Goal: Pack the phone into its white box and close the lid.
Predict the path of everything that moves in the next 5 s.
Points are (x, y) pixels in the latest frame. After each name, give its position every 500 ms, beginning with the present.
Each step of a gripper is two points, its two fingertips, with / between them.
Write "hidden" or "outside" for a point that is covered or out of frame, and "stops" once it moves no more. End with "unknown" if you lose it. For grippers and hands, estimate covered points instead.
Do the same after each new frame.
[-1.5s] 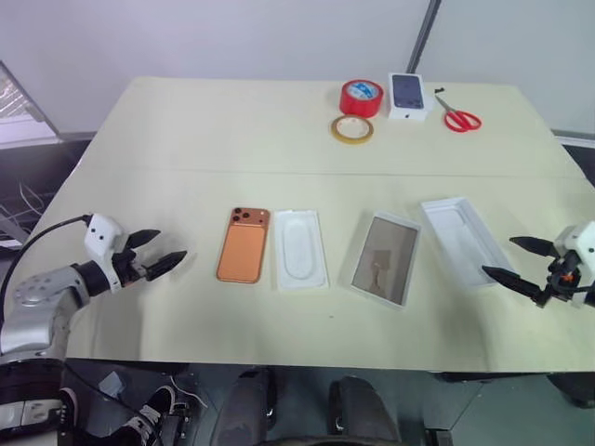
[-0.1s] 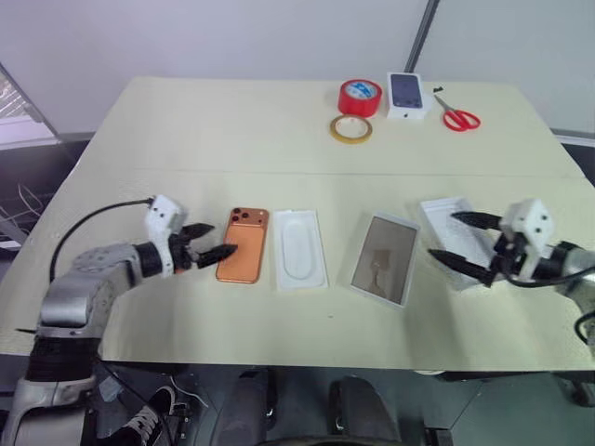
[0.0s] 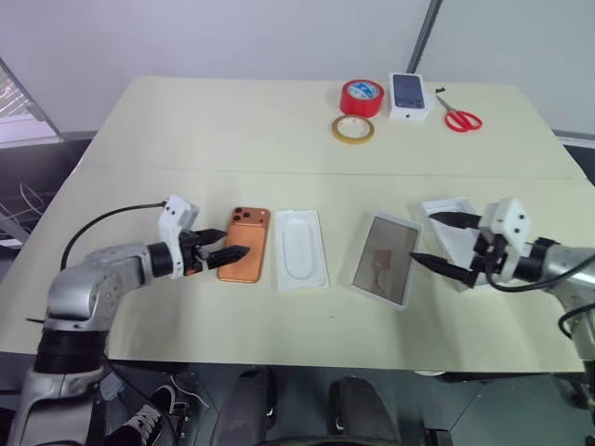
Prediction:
white moulded insert tray: (300, 249) (300, 249) (300, 249) (301, 246) (305, 231) (308, 216) (321, 206) (338, 215) (355, 224) (359, 239) (355, 246)
white box base with brown interior: (385, 259) (385, 259) (385, 259) (384, 258) (378, 252) (373, 245) (358, 242) (357, 245) stops
left gripper: (228, 233)/(250, 249) (253, 245)/(264, 256) (279, 258)/(278, 263) (289, 267)/(283, 268) (291, 253)/(286, 255) (294, 239)/(289, 241) (305, 231)/(301, 234) (321, 239)/(317, 241) (338, 247)/(333, 249) (344, 254)/(339, 255) (341, 248)/(336, 250)
right gripper: (429, 216)/(408, 254) (418, 216)/(398, 254) (408, 216)/(388, 254) (398, 220)/(380, 255) (380, 243)/(368, 266) (362, 266)/(355, 276) (354, 269)/(348, 277) (380, 253)/(371, 269) (406, 237)/(393, 260) (403, 220)/(392, 238) (386, 206)/(379, 215)

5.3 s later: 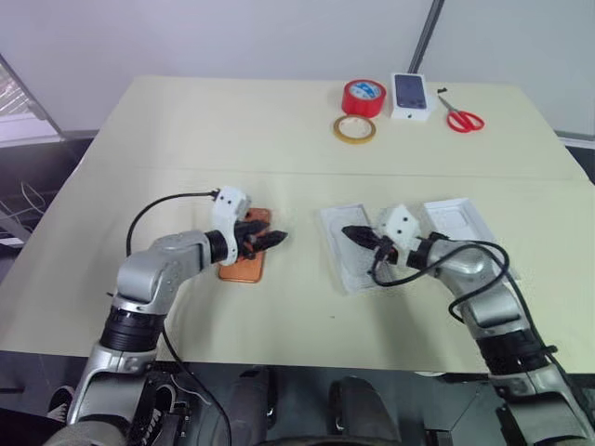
white moulded insert tray: (356, 246) (356, 245) (360, 245) (355, 246) (350, 246) (344, 246) stops
white box base with brown interior: (357, 249) (357, 248) (361, 248) (356, 249) (351, 249) (345, 248) stops
left gripper: (271, 224)/(288, 234) (258, 209)/(275, 219) (225, 208)/(243, 214) (218, 210)/(235, 215) (211, 212)/(227, 215) (211, 229)/(220, 230) (223, 241)/(220, 243) (238, 242)/(231, 245) (242, 244)/(235, 247) (244, 243)/(237, 246) (247, 238)/(240, 243)
right gripper: (344, 228)/(341, 230) (347, 239)/(344, 241) (343, 214)/(340, 216) (362, 230)/(359, 232) (381, 246)/(378, 249) (326, 218)/(324, 221) (278, 242)/(275, 245) (263, 245)/(261, 249) (261, 244)/(259, 248) (272, 235)/(269, 253) (312, 231)/(308, 272)

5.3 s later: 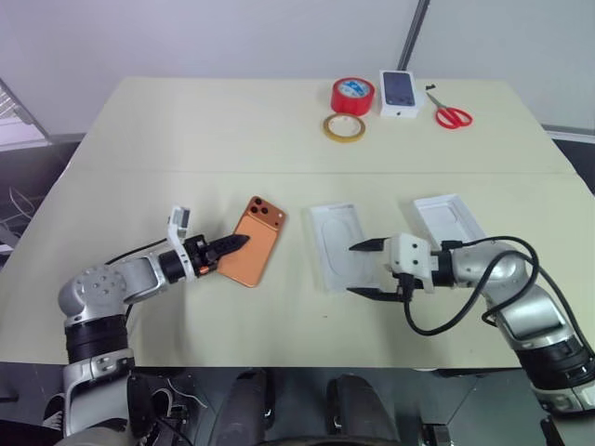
orange phone: (252, 241) (253, 239) (254, 235) (265, 226) (290, 214) (314, 221) (325, 229) (329, 232) (345, 235) (372, 239) (395, 248)
white moulded insert tray: (343, 246) (346, 246) (349, 247) (341, 241) (327, 230) (327, 232) (329, 233) (329, 233) (345, 235) (372, 240) (395, 249)
white box base with brown interior: (344, 248) (347, 248) (349, 249) (341, 243) (327, 232) (327, 234) (329, 235) (329, 235) (345, 237) (372, 242) (396, 250)
left gripper: (250, 237)/(243, 242) (250, 234)/(244, 239) (251, 231)/(244, 235) (262, 222)/(255, 227) (286, 211)/(279, 216) (311, 216)/(304, 222) (321, 211)/(311, 221) (300, 211)/(292, 218) (308, 226)/(306, 230) (346, 248)/(348, 250) (364, 250)/(366, 252)
right gripper: (348, 248)/(346, 289) (353, 262)/(352, 297) (356, 280)/(358, 300) (342, 278)/(341, 283) (341, 252)/(337, 266) (386, 221)/(374, 255) (382, 219)/(370, 252) (380, 222)/(372, 242) (384, 231)/(381, 238) (398, 242)/(398, 245) (422, 254)/(421, 258)

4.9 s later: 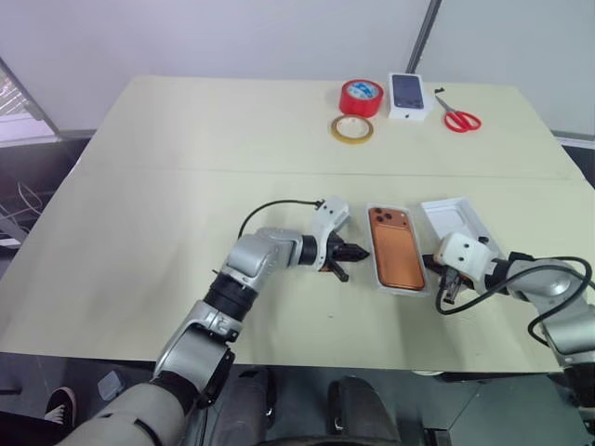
white box lid with orange phone picture: (466, 242) (466, 242) (470, 240) (471, 240) (471, 240) (471, 240) (468, 234) (454, 207) (439, 177) (398, 205) (357, 233)
left gripper: (367, 252)/(370, 254) (349, 242)/(351, 244) (342, 227)/(344, 229) (293, 204)/(312, 226) (282, 207)/(298, 240) (282, 219)/(294, 259) (282, 226)/(292, 268) (282, 221)/(295, 262) (280, 215)/(297, 253) (299, 223)/(309, 247) (318, 232)/(322, 240)
right gripper: (423, 256)/(422, 259) (416, 248)/(415, 251) (422, 216)/(424, 233) (445, 208)/(421, 238) (444, 223)/(423, 246) (434, 242)/(422, 252) (429, 248)/(424, 250) (423, 218)/(419, 220) (412, 182)/(407, 183) (379, 207)/(375, 208) (346, 231)/(343, 233)

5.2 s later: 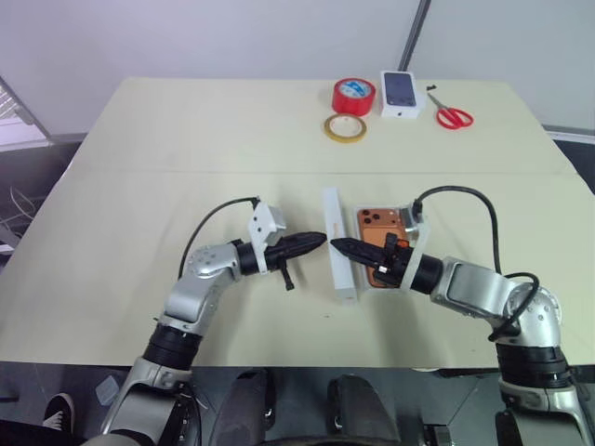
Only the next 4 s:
white box lid with orange phone picture: (340, 244) (364, 236) (387, 240) (394, 247) (399, 248) stops
left gripper: (325, 235)/(327, 238) (347, 232)/(349, 234) (365, 233)/(367, 235) (358, 233)/(360, 235) (365, 238)/(367, 241) (372, 244)/(374, 247) (383, 225)/(385, 228) (380, 195)/(389, 206) (349, 170)/(373, 202)
right gripper: (333, 241)/(330, 242) (362, 229)/(359, 231) (402, 226)/(394, 230) (423, 216)/(418, 219) (426, 225)/(422, 228) (428, 234)/(426, 237) (425, 235)/(423, 238) (420, 228)/(410, 238) (416, 211)/(389, 242)

